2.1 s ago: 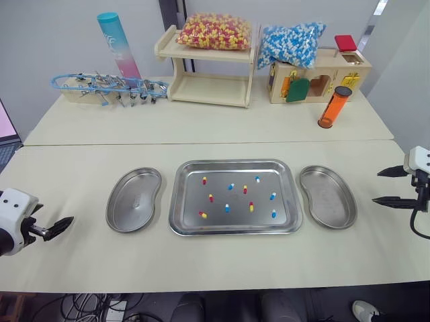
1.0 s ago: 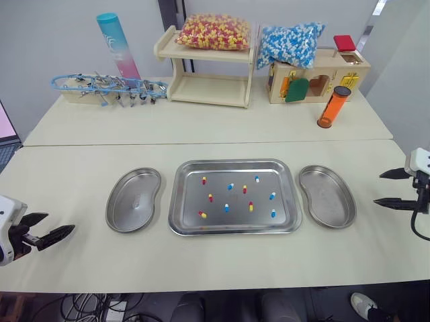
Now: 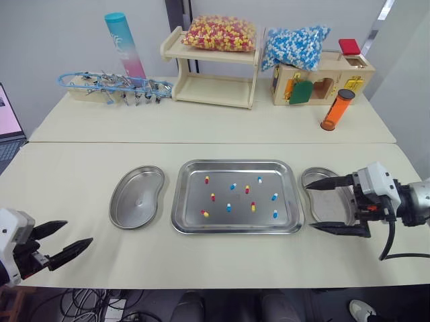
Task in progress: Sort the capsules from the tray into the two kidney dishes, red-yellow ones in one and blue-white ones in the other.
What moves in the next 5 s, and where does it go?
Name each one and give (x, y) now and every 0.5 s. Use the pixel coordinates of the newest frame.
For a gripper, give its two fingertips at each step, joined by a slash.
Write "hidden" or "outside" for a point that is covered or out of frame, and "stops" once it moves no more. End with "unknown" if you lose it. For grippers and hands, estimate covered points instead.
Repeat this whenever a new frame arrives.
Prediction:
red-yellow capsule: (205, 213) (208, 213) (207, 213) (208, 213) (208, 213) (208, 213) (207, 213) (190, 208) (133, 183) (138, 188) (140, 192)
left gripper: (68, 222)/(93, 238) (128, 188)/(140, 219) (161, 199)/(163, 221) (191, 205)/(190, 218) (206, 203)/(204, 216) (214, 207)/(210, 218) (211, 209)/(208, 217) (193, 206)/(191, 210) (130, 179)/(132, 184) (116, 172)/(126, 180) (88, 181)/(108, 190)
right gripper: (304, 187)/(309, 225) (282, 199)/(286, 241) (281, 199)/(283, 241) (282, 204)/(285, 247) (300, 202)/(302, 241) (299, 201)/(300, 240) (297, 198)/(296, 237) (291, 191)/(291, 231) (275, 186)/(277, 229) (271, 185)/(274, 228) (295, 188)/(295, 227)

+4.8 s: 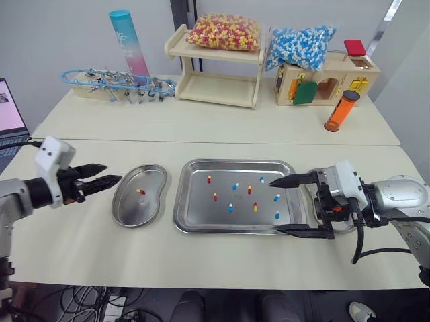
left gripper: (107, 167)/(122, 177) (58, 201)/(85, 209) (28, 227)/(64, 233) (28, 226)/(64, 232) (29, 223)/(65, 229) (32, 221)/(68, 228) (56, 204)/(90, 212) (122, 169)/(150, 181) (168, 168)/(191, 177) (198, 171)/(214, 174) (203, 176)/(218, 174)
right gripper: (269, 184)/(271, 227) (333, 193)/(330, 228) (374, 198)/(368, 228) (370, 195)/(366, 226) (361, 193)/(359, 224) (341, 188)/(341, 221) (312, 183)/(314, 218) (290, 183)/(292, 221) (288, 187)/(288, 223) (286, 188)/(284, 225) (284, 188)/(282, 224)

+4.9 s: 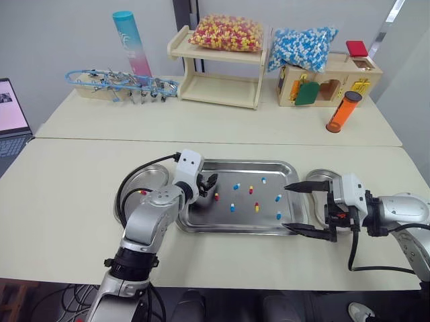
red-yellow capsule: hidden (211, 179) hidden hidden hidden hidden hidden hidden (129, 206) stops
left gripper: (203, 176)/(218, 174) (205, 177)/(218, 176) (207, 176)/(218, 175) (208, 175)/(217, 174) (204, 173)/(209, 174) (192, 169)/(194, 172) (155, 167)/(158, 170) (120, 182)/(124, 186) (124, 184)/(134, 193) (110, 188)/(125, 200) (92, 192)/(112, 207)
right gripper: (284, 188)/(282, 224) (284, 188)/(282, 225) (284, 189)/(281, 225) (284, 189)/(281, 225) (284, 189)/(281, 225) (284, 189)/(281, 225) (281, 187)/(278, 223) (265, 185)/(268, 227) (259, 186)/(264, 230) stops

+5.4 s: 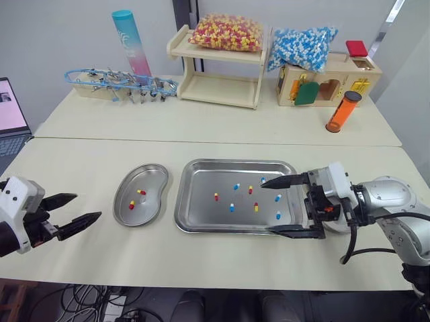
left gripper: (77, 195)/(102, 213) (92, 196)/(115, 217) (107, 196)/(129, 218) (85, 204)/(111, 222) (49, 216)/(79, 230) (119, 196)/(144, 213) (176, 186)/(196, 202) (201, 191)/(219, 197) (204, 194)/(223, 193) (208, 194)/(225, 198) (209, 194)/(225, 197)
right gripper: (260, 187)/(265, 229) (265, 190)/(270, 232) (290, 195)/(292, 235) (330, 199)/(328, 235) (367, 201)/(362, 232) (344, 194)/(343, 229) (321, 188)/(323, 226) (306, 186)/(307, 226) (302, 188)/(303, 228) (300, 188)/(301, 227) (298, 188)/(298, 227)

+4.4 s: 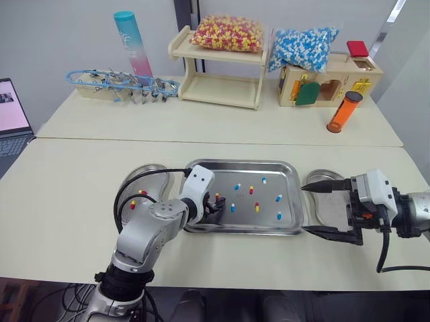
red-yellow capsule: (217, 197) (217, 197) (217, 197) (217, 197) (217, 197) (216, 197) (209, 192) (186, 184) (156, 178) (144, 186) (146, 187)
left gripper: (208, 195)/(225, 198) (209, 194)/(225, 197) (209, 193)/(225, 197) (209, 192)/(224, 197) (209, 192)/(222, 197) (208, 191)/(220, 197) (206, 191)/(210, 194) (185, 182)/(188, 185) (153, 176)/(157, 180) (138, 181)/(144, 186) (102, 188)/(118, 196)
right gripper: (300, 188)/(301, 227) (298, 188)/(299, 227) (296, 188)/(296, 227) (295, 188)/(294, 227) (295, 189)/(295, 227) (296, 190)/(295, 228) (295, 188)/(294, 227) (295, 188)/(294, 226) (291, 188)/(291, 227) (282, 187)/(284, 229) (295, 187)/(296, 227)

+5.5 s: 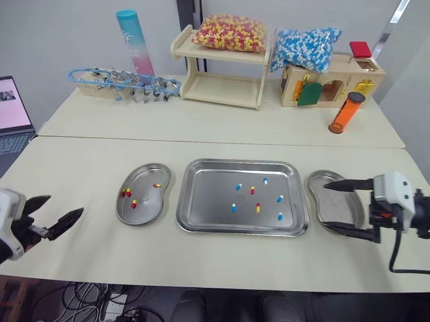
red-yellow capsule: (157, 185) (154, 192) (152, 199) (149, 206) stops
left gripper: (51, 196)/(84, 208) (47, 204)/(80, 216) (44, 212)/(75, 224) (40, 220)/(71, 232) (81, 225)/(106, 247) (121, 230)/(140, 262) (156, 232)/(169, 273) (164, 227)/(177, 268) (172, 222)/(185, 264) (170, 223)/(183, 264) (170, 225)/(183, 267)
right gripper: (322, 187)/(319, 223) (345, 191)/(341, 225) (368, 196)/(362, 227) (390, 201)/(384, 229) (388, 202)/(382, 231) (386, 203)/(380, 233) (374, 203)/(368, 233) (320, 197)/(317, 222) (267, 191)/(267, 211) (248, 193)/(247, 211) (240, 197)/(239, 215)

